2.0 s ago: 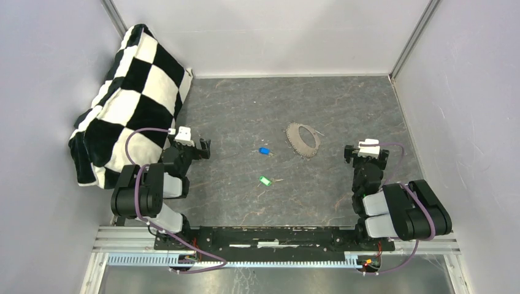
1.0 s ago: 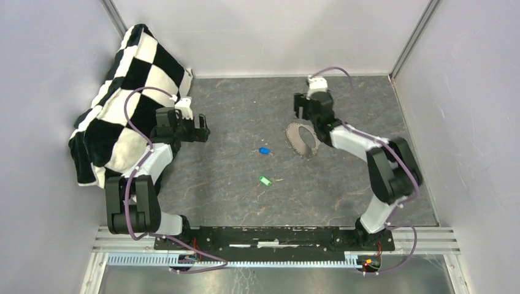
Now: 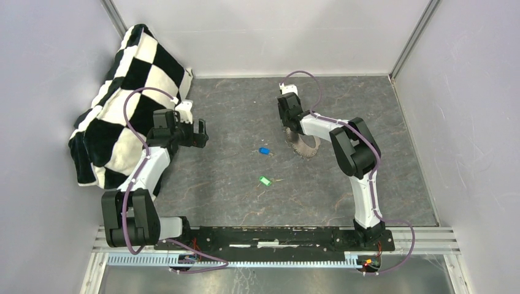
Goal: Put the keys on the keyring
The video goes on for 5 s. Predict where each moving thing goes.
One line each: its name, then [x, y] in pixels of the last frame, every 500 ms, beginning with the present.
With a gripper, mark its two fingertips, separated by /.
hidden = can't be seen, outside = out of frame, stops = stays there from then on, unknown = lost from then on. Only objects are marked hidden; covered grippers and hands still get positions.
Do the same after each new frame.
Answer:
flat metal keyring plate: [303, 140] [305, 140] [305, 141] [305, 141] [305, 140] [302, 138] [298, 136] [284, 142] [279, 147] [268, 162] [254, 180]
robot's left gripper: [188, 134]/[207, 137] [187, 134]/[206, 138] [189, 134]/[208, 139] [195, 129]/[213, 137] [195, 129]/[213, 137] [196, 131]/[212, 139] [198, 134]/[212, 142] [211, 135]/[221, 145] [241, 138]/[246, 153] [249, 140]/[253, 155] [251, 156]/[252, 169]
robot's right gripper: [288, 119]/[296, 117] [292, 119]/[292, 119] [290, 122]/[290, 122] [281, 115]/[295, 112] [284, 123]/[295, 121] [285, 121]/[285, 121] [278, 119]/[278, 119] [271, 127]/[271, 127] [269, 130]/[269, 130] [264, 149]/[264, 149] [255, 165]/[255, 165]

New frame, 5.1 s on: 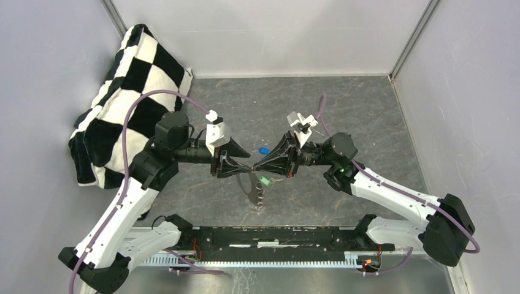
robot's left gripper: [251, 157]/[251, 170] [243, 162]/[244, 174] [245, 167]/[246, 175] [247, 169]/[247, 177] [245, 172]/[245, 176] [244, 175]/[244, 175] [239, 176]/[239, 176] [242, 176]/[242, 176] stops
robot's right gripper: [254, 166]/[254, 166] [250, 164]/[250, 164] [246, 167]/[246, 167] [245, 167]/[245, 167] [243, 168]/[243, 168] [242, 170]/[242, 168] [255, 175]/[255, 158] [251, 180]/[250, 169] stops

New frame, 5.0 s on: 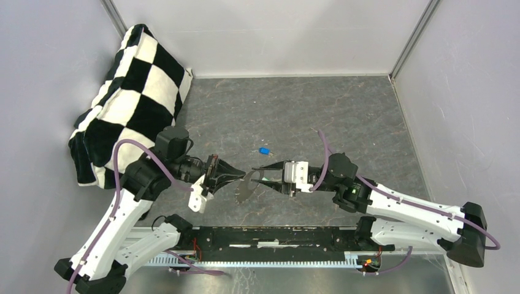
flat metal keyring plate: [246, 185] [248, 184] [246, 184] [246, 185] [257, 181] [257, 179] [257, 180] [255, 181] [254, 182] [250, 185] [248, 186]
robot's right gripper: [251, 179]/[251, 169] [247, 177]/[247, 169] [241, 170]/[241, 167] [241, 170]/[241, 170] [254, 172]/[254, 172] [258, 165]/[258, 165] [253, 166]/[253, 166] [252, 165]/[252, 165] [247, 168]/[248, 161] [245, 166]/[245, 158] [247, 173]/[247, 166]

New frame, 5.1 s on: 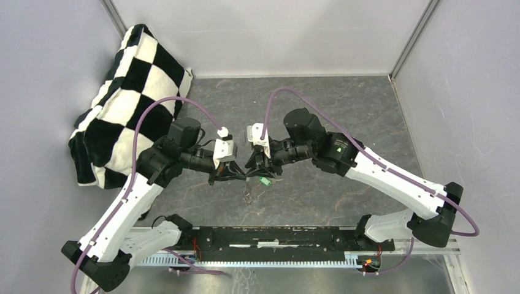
robot's left gripper: [247, 178]/[247, 178] [246, 175]/[246, 177] [243, 174]/[244, 184] [255, 166]/[255, 175] [256, 163]/[256, 173] [254, 165]/[254, 174] [253, 168]/[253, 177] [252, 170]/[251, 178] [252, 172]/[252, 175] [253, 172]/[253, 172] [248, 179]/[248, 179]
robot's right gripper: [246, 174]/[246, 167] [244, 169]/[244, 169] [253, 165]/[253, 165] [258, 165]/[258, 165] [256, 166]/[256, 166] [253, 166]/[253, 166] [253, 167]/[253, 167] [255, 167]/[255, 167] [253, 168]/[253, 168] [252, 168]/[252, 168] [246, 162]/[248, 147]

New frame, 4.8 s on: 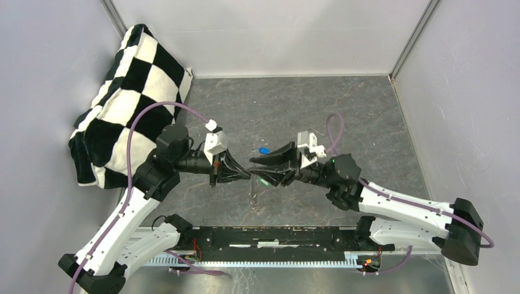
flat metal keyring plate: [253, 187] [252, 185] [247, 188] [249, 186] [246, 187] [256, 183] [253, 184] [258, 174] [261, 179] [260, 180] [255, 182]
robot's left gripper: [251, 176]/[251, 176] [247, 179]/[247, 179] [246, 180]/[246, 180] [246, 180]/[246, 180] [245, 179]/[245, 179] [244, 174]/[244, 181] [250, 174]/[250, 180] [255, 170]/[255, 177] [255, 170]/[254, 176] [255, 166]/[255, 171] [255, 165]/[255, 174]
robot's right gripper: [248, 168]/[250, 159] [241, 171]/[241, 159] [244, 175]/[243, 168] [244, 174]/[244, 171] [243, 173]/[243, 173] [252, 173]/[252, 173] [255, 171]/[255, 171] stops

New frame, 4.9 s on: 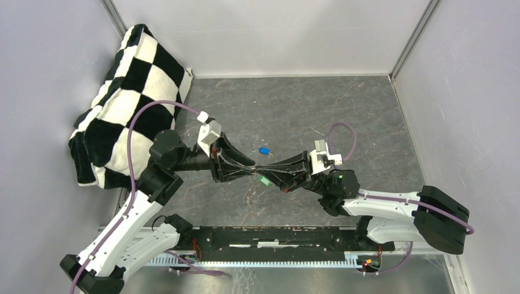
flat metal keyring plate: [254, 182] [256, 182] [252, 183] [248, 185] [244, 186] [245, 186] [246, 186] [247, 185] [247, 184] [246, 184] [250, 180]
robot's left gripper: [255, 164]/[255, 171] [253, 170]/[252, 179] [253, 169]/[253, 173] [249, 175]/[249, 175] [245, 176]/[245, 176] [244, 176]/[244, 176] [244, 176]/[244, 176] [244, 175]/[244, 175] [243, 173]/[243, 178] stops
robot's right gripper: [255, 167]/[255, 167] [255, 168]/[255, 168] [254, 168]/[254, 168] [251, 176]/[252, 164] [245, 173]/[245, 161] [245, 178]/[245, 173] [245, 175]/[245, 171] [243, 176]/[243, 169] [244, 171]/[244, 171] stops

